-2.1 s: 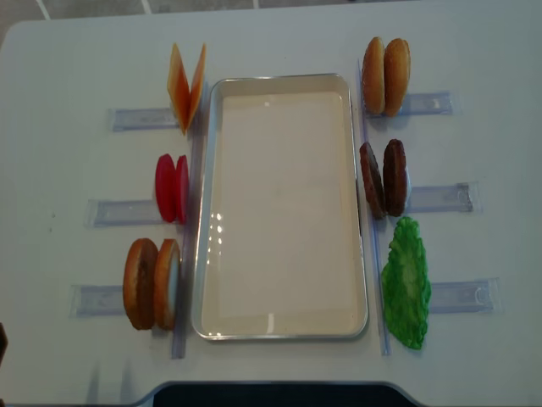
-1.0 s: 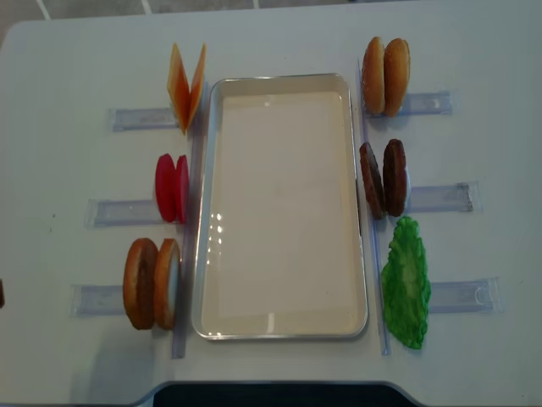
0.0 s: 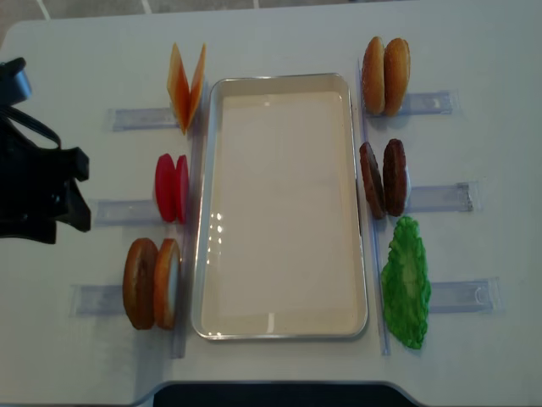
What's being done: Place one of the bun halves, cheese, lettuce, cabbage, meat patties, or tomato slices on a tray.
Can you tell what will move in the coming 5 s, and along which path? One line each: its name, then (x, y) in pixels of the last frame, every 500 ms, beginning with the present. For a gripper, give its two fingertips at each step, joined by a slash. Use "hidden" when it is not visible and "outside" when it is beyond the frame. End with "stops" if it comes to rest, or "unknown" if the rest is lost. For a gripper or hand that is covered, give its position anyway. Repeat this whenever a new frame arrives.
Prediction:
bun half with white cut face: (167, 284) (167, 284) (167, 284) (167, 284) (167, 284) (164, 284) (167, 257) (189, 215) (214, 195) (245, 195) (269, 203)
black robot gripper: (86, 229)/(51, 242) (128, 243)/(93, 253) (170, 256)/(135, 264) (182, 268)/(148, 273) (177, 278)/(144, 280) (167, 280)/(146, 277) (168, 250)/(149, 252) (185, 206)/(168, 215) (208, 192)/(190, 201) (237, 193)/(220, 201) (260, 198)/(245, 206)

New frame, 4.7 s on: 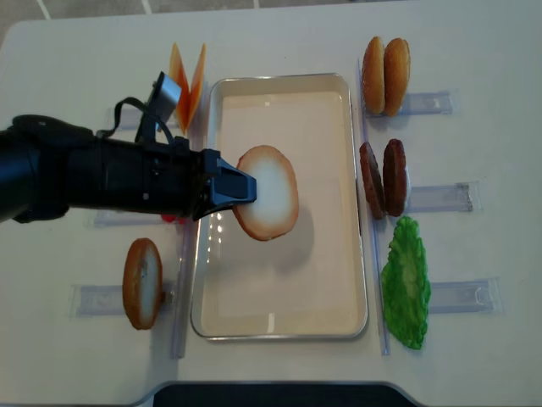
bun half with white cut face: (265, 192) (272, 210) (288, 207) (292, 209) (290, 219) (288, 224) (287, 218) (285, 223) stops
black robot gripper: (256, 189)/(240, 198) (264, 205)/(249, 212) (280, 202)/(265, 209) (285, 204)/(270, 211) (283, 213)/(268, 219) (281, 219)/(266, 224) (288, 196)/(262, 209) (281, 173)/(253, 186) (206, 162)/(169, 170) (122, 153)/(76, 155) (62, 210)/(19, 214)

